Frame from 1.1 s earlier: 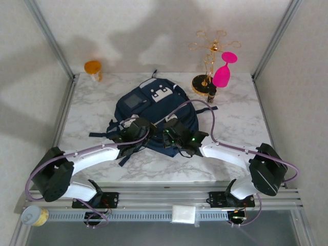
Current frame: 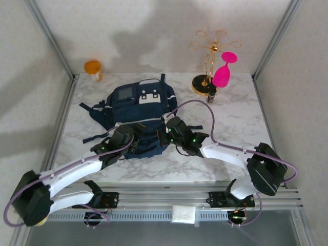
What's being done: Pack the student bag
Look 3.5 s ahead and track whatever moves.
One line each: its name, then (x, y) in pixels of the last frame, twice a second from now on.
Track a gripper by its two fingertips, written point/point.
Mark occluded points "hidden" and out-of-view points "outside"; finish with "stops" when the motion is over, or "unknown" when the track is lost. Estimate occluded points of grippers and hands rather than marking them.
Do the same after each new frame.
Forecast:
navy blue backpack: (138, 117) (136, 117) (134, 118) (131, 118) stops
robot's left gripper: (137, 138)/(142, 127) (142, 129)/(142, 127) (128, 125)/(128, 125) (110, 125)/(110, 124) (111, 124)/(111, 124) (111, 124)/(112, 124) (111, 124)/(111, 124) (89, 128)/(101, 113)
robot's right gripper: (159, 133)/(159, 133) (161, 131)/(161, 131) (158, 130)/(158, 130) (162, 128)/(162, 128) (138, 136)/(141, 131) (135, 136)/(137, 134) (144, 128)/(144, 128) (167, 116)/(183, 109)

